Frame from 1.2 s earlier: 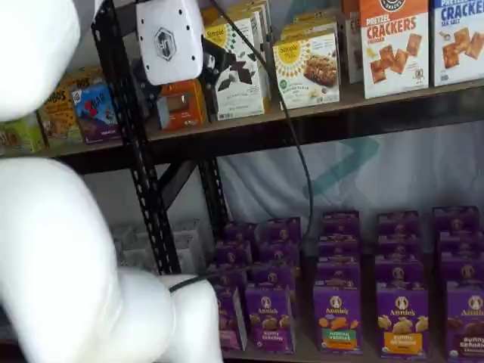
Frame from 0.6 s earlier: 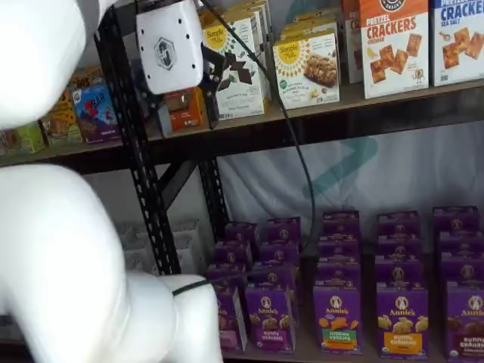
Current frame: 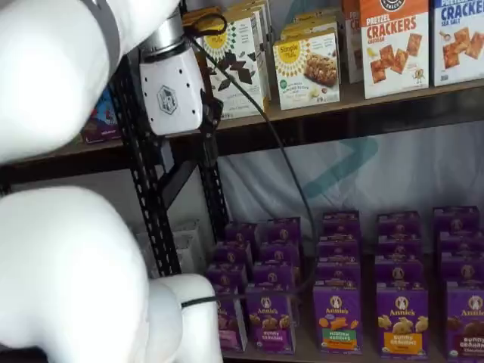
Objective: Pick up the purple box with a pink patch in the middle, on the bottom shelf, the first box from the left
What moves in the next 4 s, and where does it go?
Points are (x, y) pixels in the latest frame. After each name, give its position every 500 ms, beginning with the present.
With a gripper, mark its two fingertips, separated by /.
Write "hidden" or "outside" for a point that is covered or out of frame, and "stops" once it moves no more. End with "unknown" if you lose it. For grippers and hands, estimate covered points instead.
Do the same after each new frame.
gripper: (171, 165)/(211, 161) (175, 202)/(213, 202) (180, 238)/(215, 239) (181, 269)/(214, 273) (183, 290)/(215, 293) (184, 304)/(215, 306) (187, 313)/(216, 313) (185, 311)/(213, 311) (189, 303)/(215, 304)

